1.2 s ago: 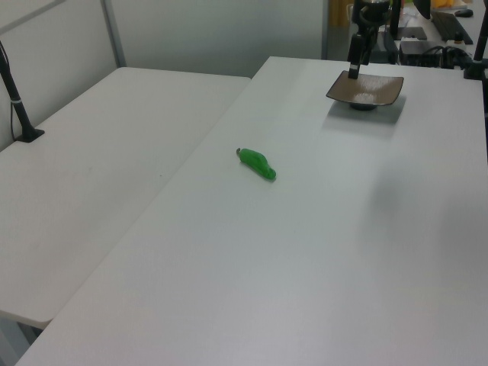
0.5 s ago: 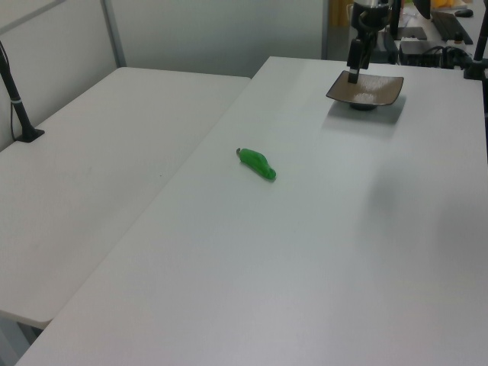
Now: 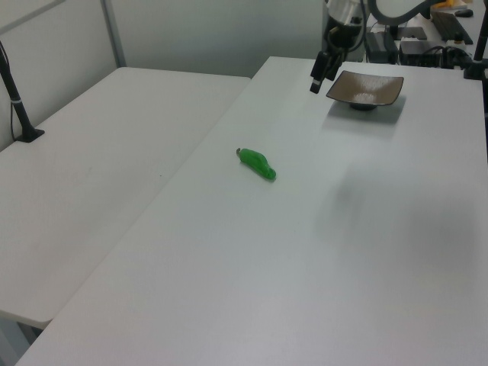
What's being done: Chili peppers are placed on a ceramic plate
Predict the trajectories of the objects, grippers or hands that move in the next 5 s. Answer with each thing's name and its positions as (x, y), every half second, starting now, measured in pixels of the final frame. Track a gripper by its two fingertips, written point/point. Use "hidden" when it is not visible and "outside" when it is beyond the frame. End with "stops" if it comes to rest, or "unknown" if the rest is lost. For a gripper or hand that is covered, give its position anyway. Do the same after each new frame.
green chili pepper: (256, 163) (256, 163) (256, 163) (256, 163) (256, 163) (254, 164) (248, 161) (256, 141) (284, 107) (313, 82) (338, 76)
gripper: (330, 81)/(315, 93) (300, 104)/(280, 112) (276, 131)/(251, 135) (268, 158)/(241, 164) (267, 159)/(241, 164) (261, 167)/(241, 171) (255, 168)/(245, 170) (256, 147)/(247, 149) (293, 104)/(286, 109) (318, 82)/(312, 88) (343, 75)/(339, 81)

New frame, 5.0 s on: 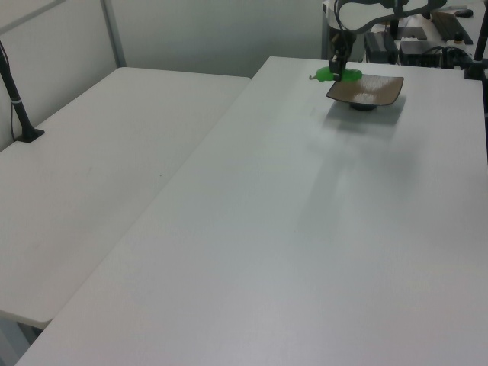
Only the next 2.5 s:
green chili pepper: (337, 75) (356, 94) (366, 93) stops
gripper: (342, 74)/(338, 81) (360, 63)/(353, 78) (365, 57)/(356, 73) (364, 51)/(354, 64) (366, 48)/(358, 60) (361, 61)/(355, 74)

